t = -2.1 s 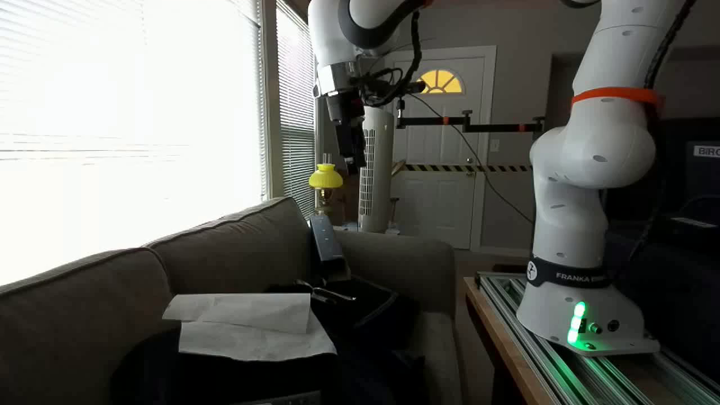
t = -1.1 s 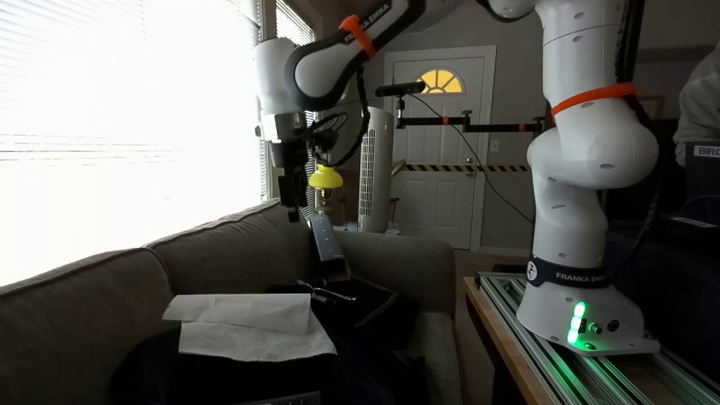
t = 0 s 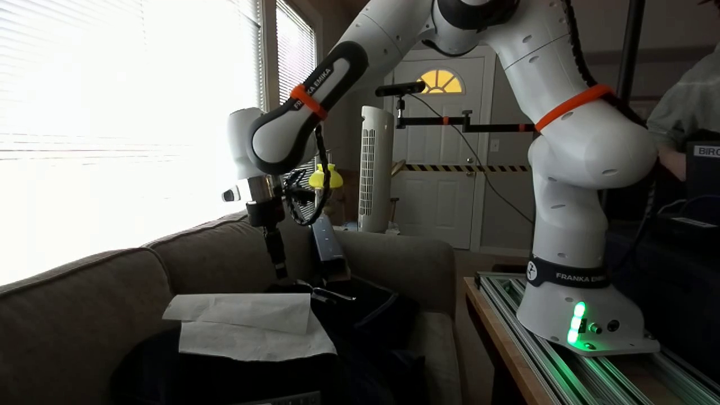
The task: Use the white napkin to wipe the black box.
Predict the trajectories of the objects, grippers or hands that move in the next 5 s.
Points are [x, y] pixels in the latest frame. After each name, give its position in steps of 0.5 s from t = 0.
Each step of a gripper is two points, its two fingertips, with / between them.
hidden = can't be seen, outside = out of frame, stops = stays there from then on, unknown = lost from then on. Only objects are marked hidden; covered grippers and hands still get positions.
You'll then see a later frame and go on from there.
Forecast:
white napkin: [250, 325] [250, 325] [250, 326] [252, 329] [251, 326] [252, 325] [253, 326] [254, 327] [252, 325] [250, 319] [250, 308]
gripper: [278, 263]/[283, 277] [261, 277]/[260, 293] [239, 306]/[233, 330] [233, 318]/[228, 334] [221, 317]/[221, 318] [231, 317]/[229, 326] [237, 306]/[232, 329] [244, 320]/[241, 337] [242, 329]/[241, 331] [237, 317]/[237, 318] [244, 302]/[244, 303]

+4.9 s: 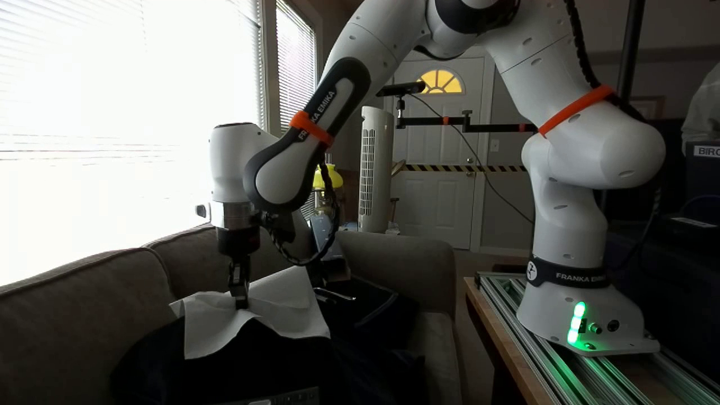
white napkin: [250, 311] [252, 301] [243, 300] [233, 292] [247, 272] [275, 252] [299, 240] [322, 230] [324, 229] [330, 231] [333, 248]
gripper: [242, 305]/[242, 306] [247, 295]/[246, 296] [245, 288]/[244, 289] [240, 278]/[240, 279] [245, 266]/[244, 266] [295, 235]/[294, 236] [325, 219]/[324, 219] [320, 220]/[320, 220] [321, 218]/[321, 218] [328, 222]/[328, 222] [325, 244]/[325, 244]

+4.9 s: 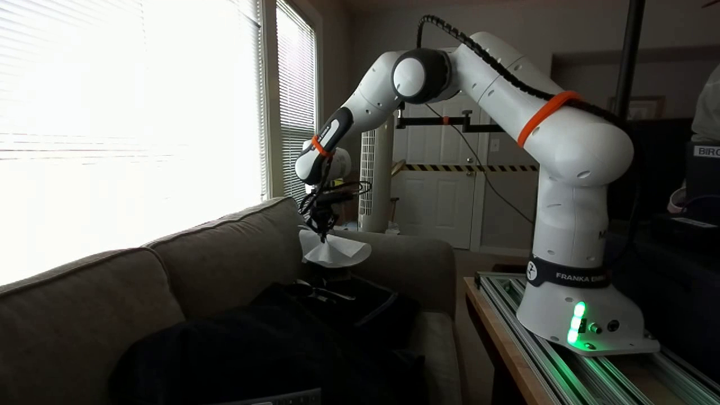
gripper: [325, 241]/[324, 242] [333, 243]/[333, 243] [335, 232]/[335, 232] [331, 232]/[331, 232] [321, 241]/[320, 241] [327, 245]/[326, 245] [331, 250]/[330, 250] [339, 254]/[338, 254] [339, 239]/[338, 239] [333, 235]/[332, 235] [327, 246]/[327, 246]

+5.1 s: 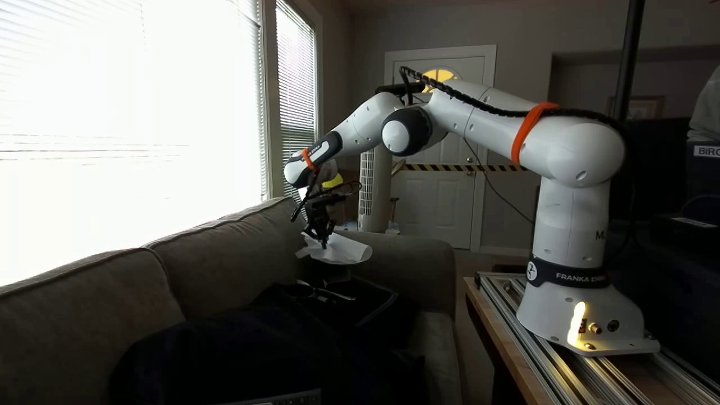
gripper: [327, 247]/[327, 248] [334, 255]/[334, 255] [347, 250]/[346, 250] [333, 242]/[332, 242] [320, 242]/[320, 242] [322, 250]/[321, 250] [333, 253]/[333, 254] [332, 246]/[332, 246] [327, 243]/[327, 243] [329, 253]/[328, 254] [331, 259]/[331, 259]

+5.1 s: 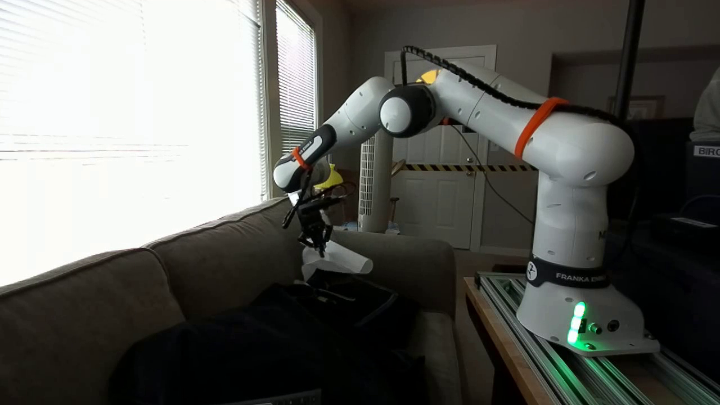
white napkin: [334, 260] [310, 258] [288, 261] [279, 290] [279, 285] [302, 240] [299, 243] [288, 259] [278, 270] [281, 288] [279, 295]
gripper: [325, 255]/[325, 256] [290, 237]/[290, 237] [281, 253]/[280, 253] [276, 286]/[274, 287] [278, 266]/[264, 274] [311, 217]/[293, 226] [301, 229]/[284, 234] [299, 264]/[283, 274] [283, 254]/[265, 262] [289, 255]/[272, 263] [279, 249]/[261, 260]

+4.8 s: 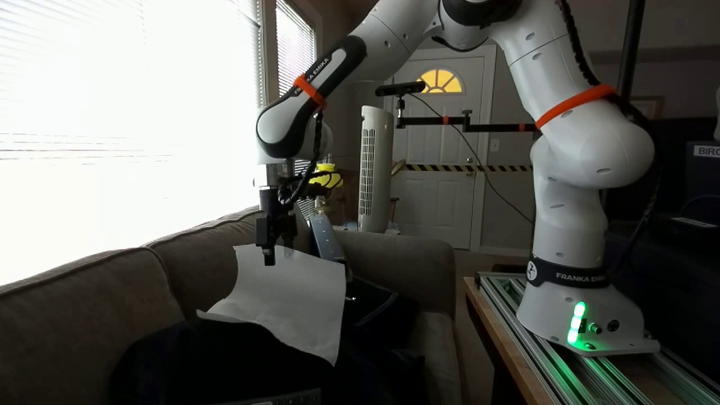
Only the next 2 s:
gripper: [289, 256]/[272, 265] [274, 241]/[258, 255] [265, 218]/[248, 235] [285, 220]/[268, 239] [321, 198]/[311, 216]

